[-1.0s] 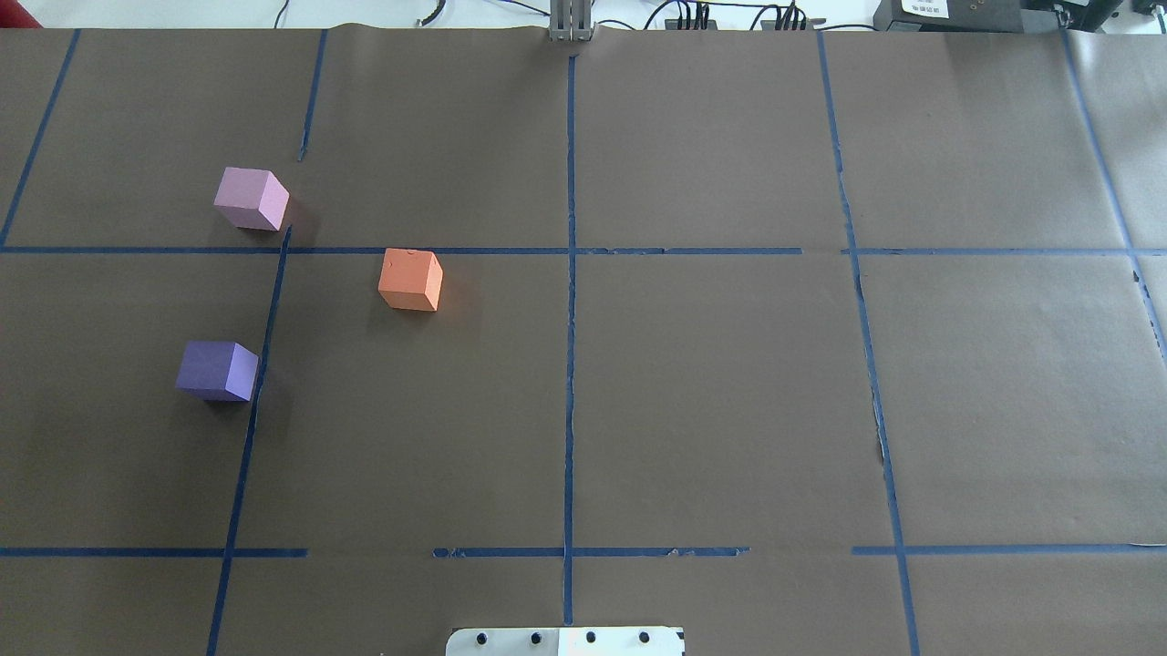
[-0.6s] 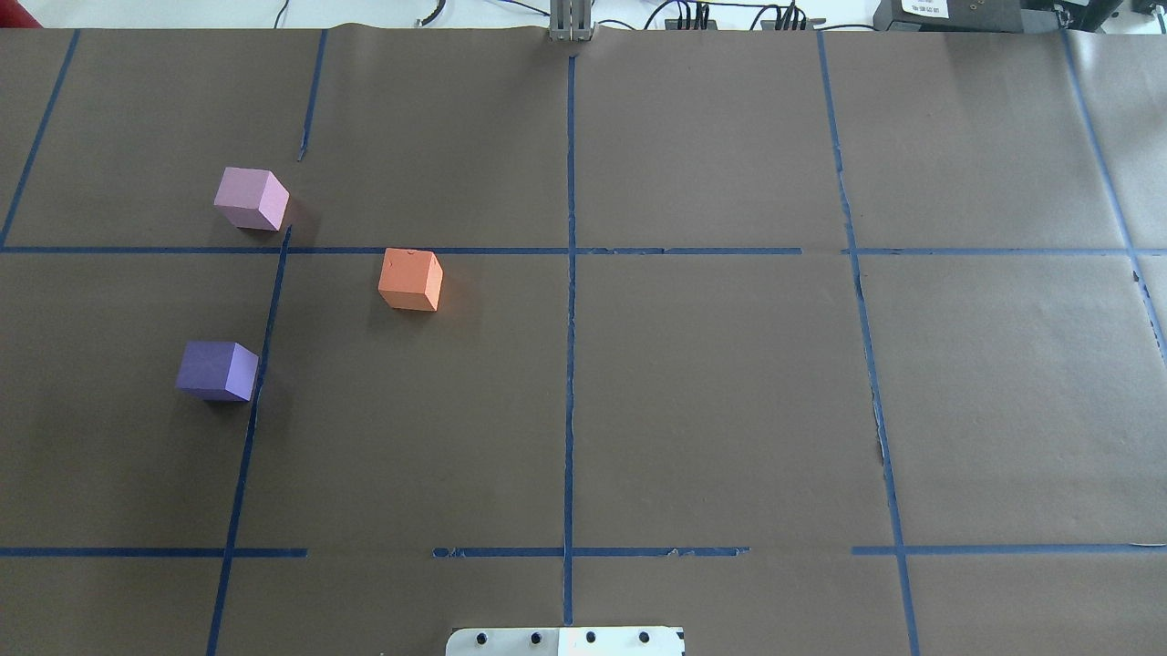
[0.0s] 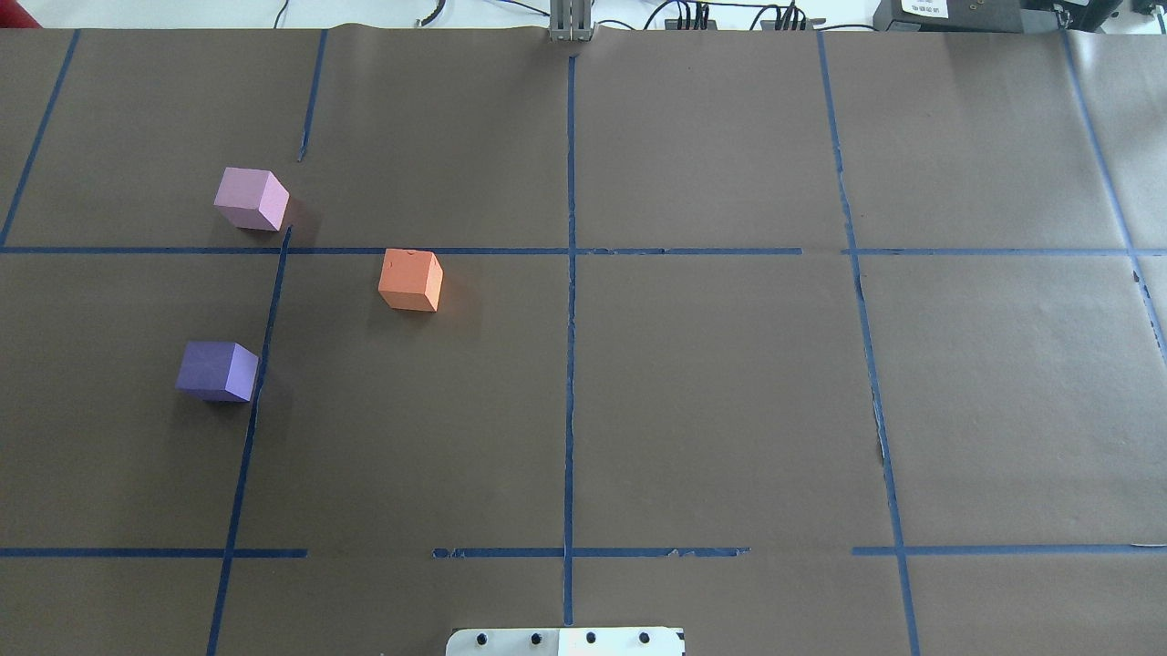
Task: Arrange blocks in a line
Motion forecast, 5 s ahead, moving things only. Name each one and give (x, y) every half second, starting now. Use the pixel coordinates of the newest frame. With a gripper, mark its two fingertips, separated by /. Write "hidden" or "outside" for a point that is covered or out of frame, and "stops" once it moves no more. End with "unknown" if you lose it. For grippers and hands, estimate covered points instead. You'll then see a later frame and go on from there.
orange block: (410, 279) (410, 279) (410, 279) (407, 279) (402, 279) (396, 265) (264, 261) (230, 267) (225, 273) stops
robot's left gripper: outside (202, 188)/(267, 195) (332, 236)/(396, 241) (359, 266)/(423, 267) (368, 287)/(428, 286) (374, 276)/(414, 276) (243, 266)/(284, 265) (195, 280)/(237, 280) (201, 278)/(245, 278) (183, 269)/(249, 268) (86, 183)/(156, 186)

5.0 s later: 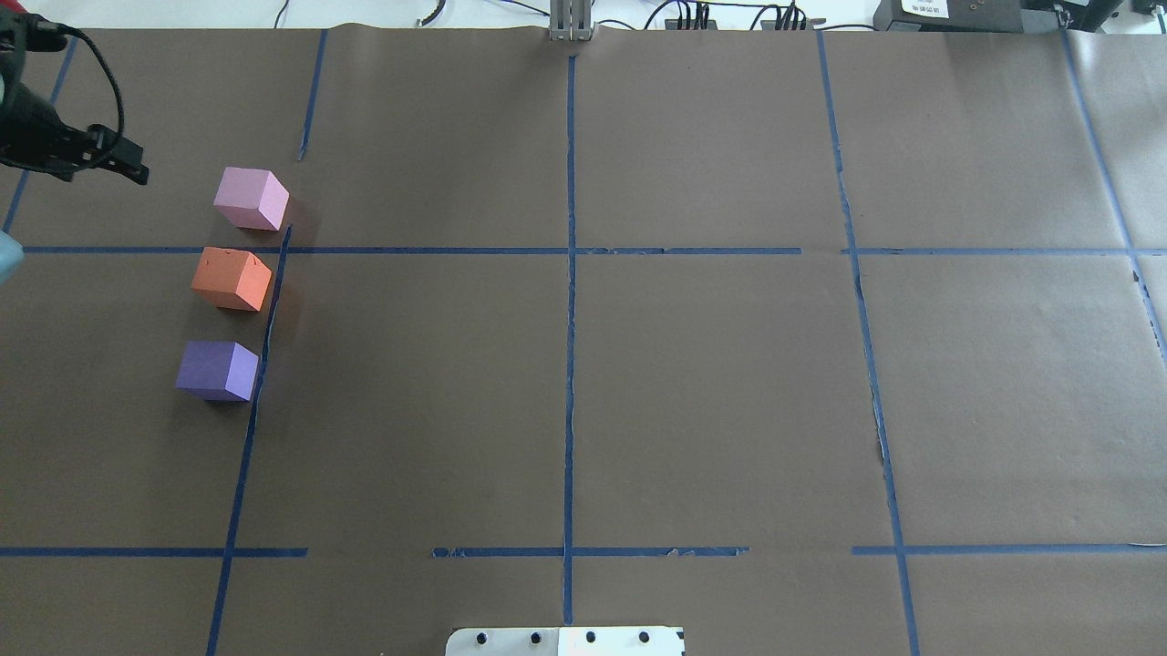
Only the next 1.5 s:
robot's left gripper: (70, 175)/(141, 180) outside outside outside

